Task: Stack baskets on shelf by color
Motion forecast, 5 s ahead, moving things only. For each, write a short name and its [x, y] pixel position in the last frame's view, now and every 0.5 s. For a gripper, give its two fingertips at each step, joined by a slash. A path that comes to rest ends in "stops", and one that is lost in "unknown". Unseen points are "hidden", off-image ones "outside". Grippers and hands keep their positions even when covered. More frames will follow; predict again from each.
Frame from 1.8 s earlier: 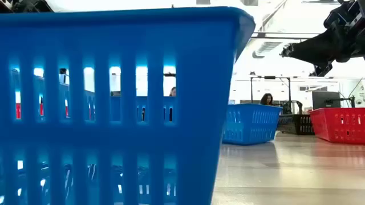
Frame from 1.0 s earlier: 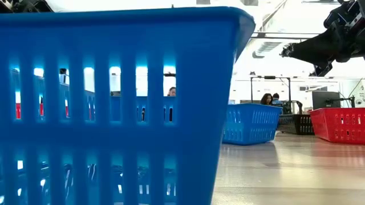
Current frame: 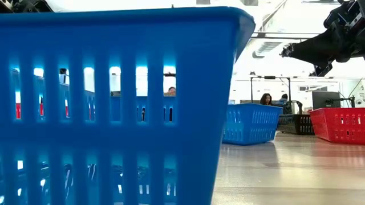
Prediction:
left gripper: [77, 54]/[77, 54] [78, 53]/[78, 53] [79, 43]/[79, 43] [83, 10]/[83, 11] outside outside outside [131, 25]/[139, 23] [129, 60]/[146, 57] [127, 88]/[147, 91] [122, 102]/[137, 102]

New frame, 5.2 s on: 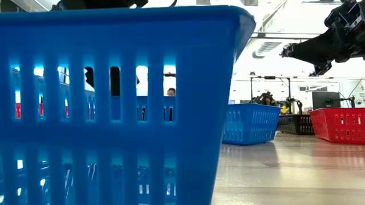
black plastic basket: [155, 117] [155, 117] [153, 104] [153, 79] [155, 59] [157, 81] [159, 100] [159, 107] [159, 107] [159, 114] [159, 114]
left gripper: [119, 105]/[132, 104] [123, 104]/[126, 104] [127, 94]/[130, 94] [134, 65]/[137, 65] [141, 50]/[145, 50] [143, 76]/[146, 76] [144, 98]/[147, 98] [144, 102]/[147, 102] [144, 102]/[148, 102] [140, 99]/[156, 100] [139, 90]/[155, 92]

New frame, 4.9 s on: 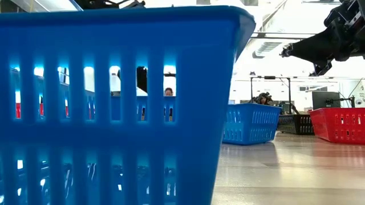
left gripper: [141, 92]/[156, 95] [133, 79]/[151, 80] [125, 65]/[146, 66] [118, 55]/[141, 55] stops
right gripper: [289, 54]/[291, 46] outside outside outside outside outside outside [239, 44]/[232, 35] [235, 77]/[225, 69] [235, 100]/[224, 94] [234, 110]/[227, 106]

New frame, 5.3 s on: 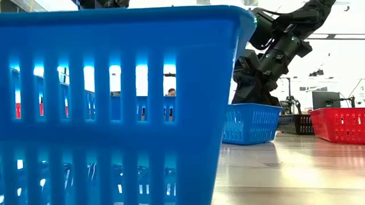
blue plastic basket: [247, 124] [231, 101] [216, 79] [203, 61] hidden hidden hidden hidden [168, 61] [165, 60] [163, 60]
left gripper: [118, 57]/[141, 57] [119, 55]/[142, 54] [120, 53]/[142, 51] [122, 50]/[143, 46] [127, 43]/[143, 35] [132, 38]/[144, 27] [133, 45]/[146, 32] [135, 52]/[147, 38] [137, 57]/[148, 43] [137, 59]/[148, 45] [137, 58]/[145, 51]
right gripper: [232, 111]/[230, 109] [228, 94]/[226, 92] [224, 77]/[221, 75] [217, 61]/[215, 59] [204, 48]/[201, 46] [193, 39]/[190, 37] [193, 47]/[190, 44] [193, 54]/[190, 52] [193, 60]/[190, 58] [192, 58]/[190, 56] [192, 58]/[188, 52]

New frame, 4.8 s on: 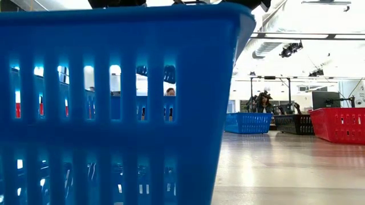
blue plastic basket: [164, 59] [158, 60] [141, 59] hidden [114, 61] [111, 74] [102, 97] [99, 104] [99, 104] [99, 104] [99, 108]
left gripper: [137, 59]/[148, 47] [136, 56]/[139, 54] [122, 47]/[125, 46] [105, 38]/[108, 36] [97, 51]/[101, 49] [100, 66]/[103, 65] [109, 88]/[113, 87] [113, 96]/[116, 95] [109, 97]/[117, 95] [105, 97]/[118, 94] [102, 87]/[118, 85]
right gripper: [192, 57]/[189, 55] [192, 57]/[185, 47] [189, 47]/[179, 32] [183, 40]/[174, 26] stops

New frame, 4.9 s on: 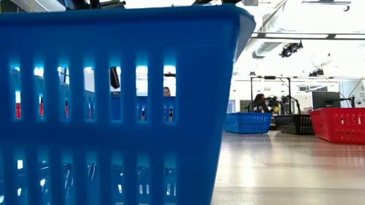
left gripper: [103, 89]/[119, 87] [100, 72]/[116, 74] [96, 79]/[113, 67] [96, 91]/[114, 77] [96, 93]/[115, 84] [98, 90]/[113, 89] [98, 90]/[113, 86] [95, 81]/[109, 70] [82, 63]/[101, 56] [73, 55]/[93, 49] [68, 58]/[88, 52]
right gripper: [184, 41]/[174, 27] [189, 44]/[179, 29] [198, 49]/[188, 35] [201, 51]/[190, 37] [201, 51]/[190, 37] [201, 51]/[190, 37] [201, 51]/[190, 37] [202, 51]/[192, 37] [201, 49]/[191, 35] [193, 44]/[183, 30] [189, 42]/[179, 28]

